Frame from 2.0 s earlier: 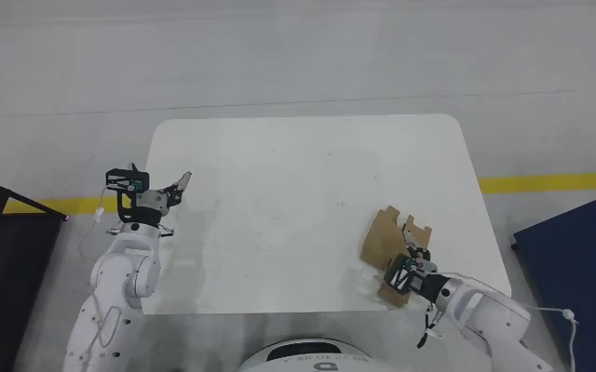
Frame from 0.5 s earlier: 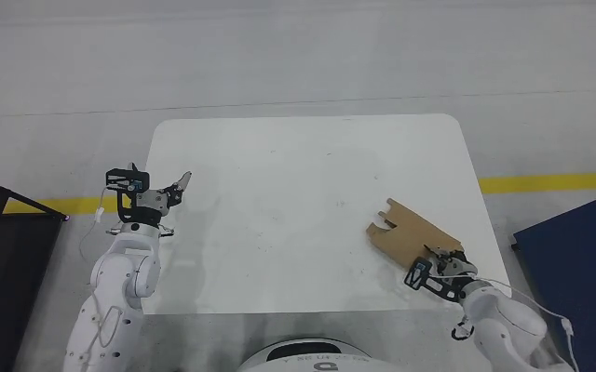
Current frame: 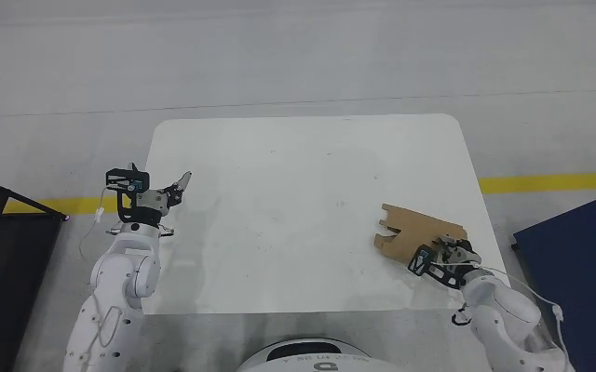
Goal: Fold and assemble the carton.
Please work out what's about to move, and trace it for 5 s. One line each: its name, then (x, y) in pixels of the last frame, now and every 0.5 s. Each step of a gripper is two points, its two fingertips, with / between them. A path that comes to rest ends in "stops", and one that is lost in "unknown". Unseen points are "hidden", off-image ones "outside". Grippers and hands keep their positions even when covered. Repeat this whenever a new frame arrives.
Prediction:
brown cardboard carton: (420, 238) (420, 215) (400, 157) (398, 148) (356, 155) (344, 157) (304, 164) (322, 135) (357, 122) (357, 128) (338, 141)
robot's right gripper: (441, 244)/(448, 231) (446, 202)/(446, 201) (435, 148)/(435, 148) (435, 143)/(436, 143) (386, 143)/(386, 144) (372, 147)/(372, 147) (313, 158)/(313, 157) (304, 150)/(304, 150) (318, 140)/(318, 140) (323, 146)/(323, 145) (343, 141)/(343, 141)

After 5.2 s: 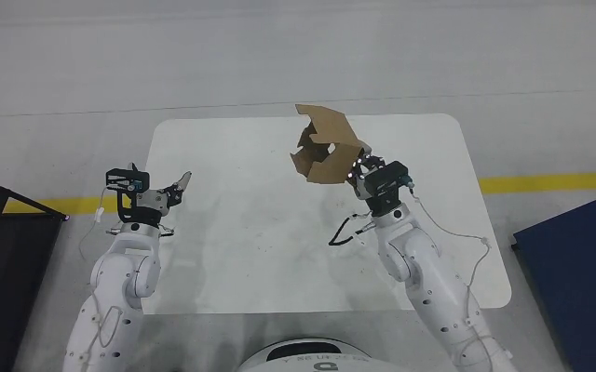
brown cardboard carton: (330, 146) (336, 135) (332, 133) (320, 132) (309, 133) (308, 134) (300, 137) (304, 141) (303, 142) (302, 145) (303, 151)
robot's left gripper: (132, 166)/(193, 174) (225, 180)/(259, 199) (249, 175)/(266, 187) (288, 171)/(283, 168) (305, 160)/(307, 158) (301, 157)/(301, 157) (283, 157)/(283, 157) (289, 153)/(289, 153) (290, 159)/(290, 159) (290, 162)/(290, 162) (289, 164)/(289, 161)
robot's right gripper: (349, 139)/(349, 139) (368, 131)/(369, 131) (377, 132)/(377, 132) (351, 129)/(352, 129) (338, 132)/(339, 132) (337, 140)/(360, 129) (335, 153)/(396, 129) (301, 183)/(338, 141) (303, 165)/(308, 155) (311, 160)/(315, 153) (316, 160)/(316, 159)

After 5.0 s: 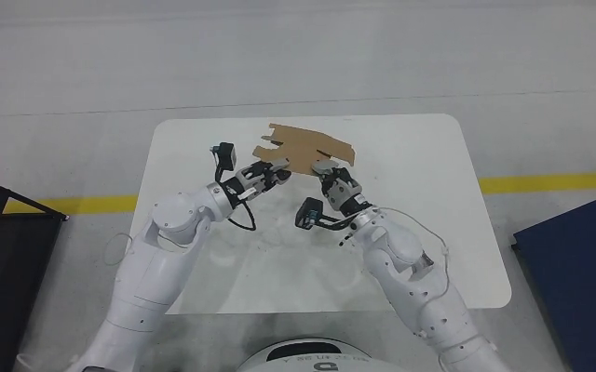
brown cardboard carton: (303, 151) (299, 166) (299, 159) (303, 147) (306, 148) (309, 150) (307, 156) (305, 161) (305, 165) (309, 164) (311, 162)
robot's left gripper: (289, 164)/(289, 161) (235, 170)/(219, 139) (240, 189)/(229, 160) (252, 179)/(254, 164) (280, 178)/(304, 176) (301, 167)/(326, 168) (305, 164)/(324, 160) (294, 164)/(304, 149) (293, 165)/(295, 146) (264, 169)/(259, 147) (260, 173)/(266, 159)
robot's right gripper: (316, 160)/(316, 159) (321, 155)/(322, 154) (325, 144)/(326, 144) (328, 139)/(329, 139) (335, 136)/(336, 136) (336, 144)/(336, 144) (337, 157)/(337, 157) (325, 165)/(326, 165) (324, 163)/(324, 163) (329, 159)/(329, 159) (332, 155)/(333, 155)

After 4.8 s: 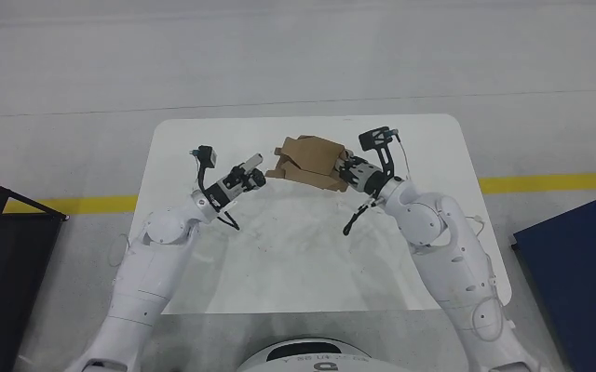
brown cardboard carton: (311, 163) (310, 161) (308, 157) (308, 156) (306, 154) (302, 155) (300, 161) (301, 160) (307, 149) (312, 140) (312, 138)
robot's left gripper: (262, 174)/(261, 156) (268, 169)/(278, 161) (276, 163)/(279, 160) (270, 171)/(276, 165) (261, 170)/(257, 151) (268, 165)/(260, 146) (267, 158)/(262, 147) (268, 153)/(268, 153) (274, 136)/(274, 136) (277, 127)/(277, 127) (277, 124)/(277, 123)
robot's right gripper: (332, 156)/(332, 156) (331, 153)/(331, 153) (328, 151)/(328, 151) (327, 147)/(327, 147) (325, 148)/(325, 148) (321, 151)/(321, 150) (321, 155)/(322, 155) (320, 157)/(321, 157) (339, 142)/(360, 134) (360, 145)/(359, 139) (345, 145)/(337, 144)

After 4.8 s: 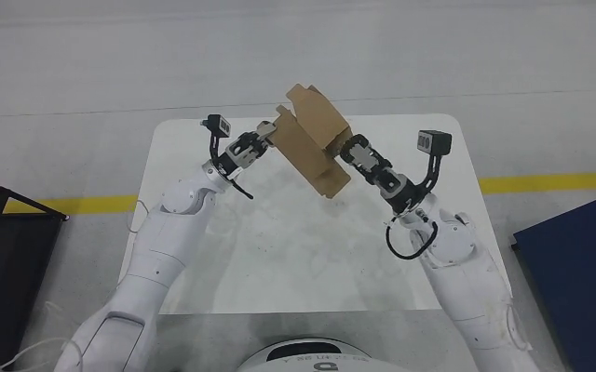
brown cardboard carton: (312, 139) (313, 137) (318, 139) (319, 136) (335, 128) (340, 128) (343, 132) (347, 137) (373, 136) (405, 132) (389, 145)
robot's left gripper: (277, 125)/(276, 125) (276, 122)/(276, 122) (282, 123)/(281, 123) (282, 121)/(282, 120) (297, 156)/(295, 141) (312, 147)/(320, 134) (302, 151)/(303, 133) (302, 150)/(303, 133) (302, 150)/(303, 133) (302, 150)/(303, 133) (326, 139)/(331, 123)
robot's right gripper: (355, 149)/(347, 141) (345, 136)/(335, 142) (335, 131)/(324, 137) (325, 128)/(325, 129) (341, 118)/(341, 118) (340, 129)/(339, 129) (351, 128)/(351, 128) (351, 128)/(351, 128) (391, 115)/(390, 116) (422, 113)/(422, 114) (397, 127)/(397, 128)

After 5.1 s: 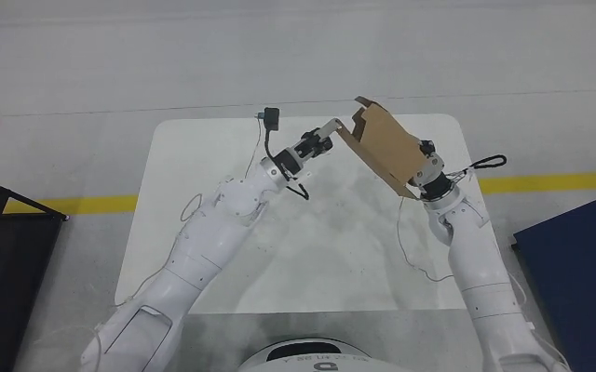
robot's left gripper: (327, 136)/(337, 122) (326, 134)/(345, 118) (331, 136)/(355, 123) (330, 138)/(356, 123) (340, 139)/(370, 128) (331, 135)/(345, 116) (315, 139)/(330, 117) (339, 144)/(357, 126) (342, 141)/(359, 126) (345, 141)/(368, 127) (332, 128)/(350, 114)

